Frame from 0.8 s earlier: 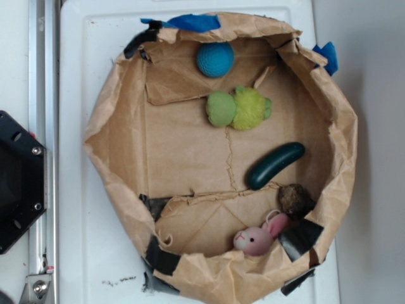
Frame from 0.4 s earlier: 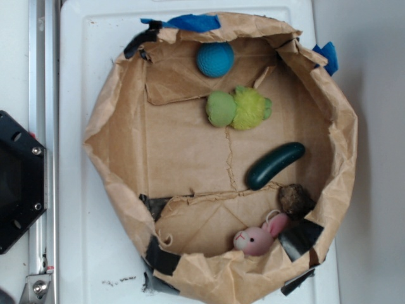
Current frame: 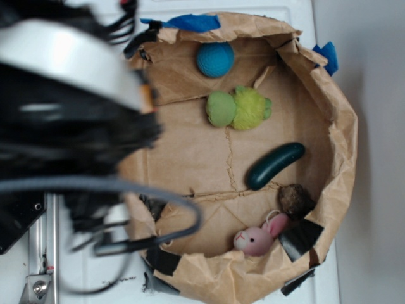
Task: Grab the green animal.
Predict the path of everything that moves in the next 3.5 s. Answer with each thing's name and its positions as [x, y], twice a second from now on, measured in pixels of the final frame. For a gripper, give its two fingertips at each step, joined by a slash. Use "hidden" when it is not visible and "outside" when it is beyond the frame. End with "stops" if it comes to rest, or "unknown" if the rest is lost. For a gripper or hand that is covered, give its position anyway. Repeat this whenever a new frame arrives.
green plush animal: [238, 109] [238, 109] [238, 109] [239, 109] [241, 110] [242, 110] [214, 122] [198, 130]
black robot gripper: [101, 181]/[120, 98] [176, 155]/[196, 88] [229, 136]/[248, 81] [235, 133]/[252, 85] [241, 125]/[252, 95] [242, 122]/[250, 98] [215, 135]/[224, 110] [206, 145]/[210, 116]

